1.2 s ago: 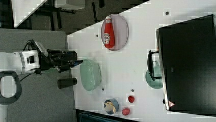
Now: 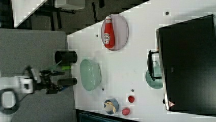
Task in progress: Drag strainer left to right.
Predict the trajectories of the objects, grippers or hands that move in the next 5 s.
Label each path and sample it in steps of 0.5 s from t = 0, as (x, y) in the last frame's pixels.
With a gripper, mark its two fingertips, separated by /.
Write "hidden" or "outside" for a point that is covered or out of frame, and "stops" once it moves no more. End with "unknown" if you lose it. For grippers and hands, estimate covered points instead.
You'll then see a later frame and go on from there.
green oval strainer: (90, 75) (90, 75) (91, 75) (92, 75) (95, 74) (104, 73) (113, 72) (121, 71) (127, 70) (129, 70) (129, 70)
black robot gripper: (70, 85)/(65, 73) (78, 86)/(75, 74) (86, 85)/(83, 74) (93, 83)/(91, 71) (101, 81)/(100, 69) (112, 79)/(110, 67) (122, 78)/(120, 66) (131, 78)/(129, 64) (137, 77)/(136, 63) (134, 79)/(132, 64) (116, 82)/(112, 67)

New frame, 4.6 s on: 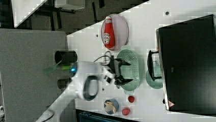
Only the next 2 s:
black robot gripper: (133, 80)/(131, 65) (109, 83)/(104, 68) (85, 86)/(77, 71) (76, 88)/(67, 73) (81, 88)/(73, 74)

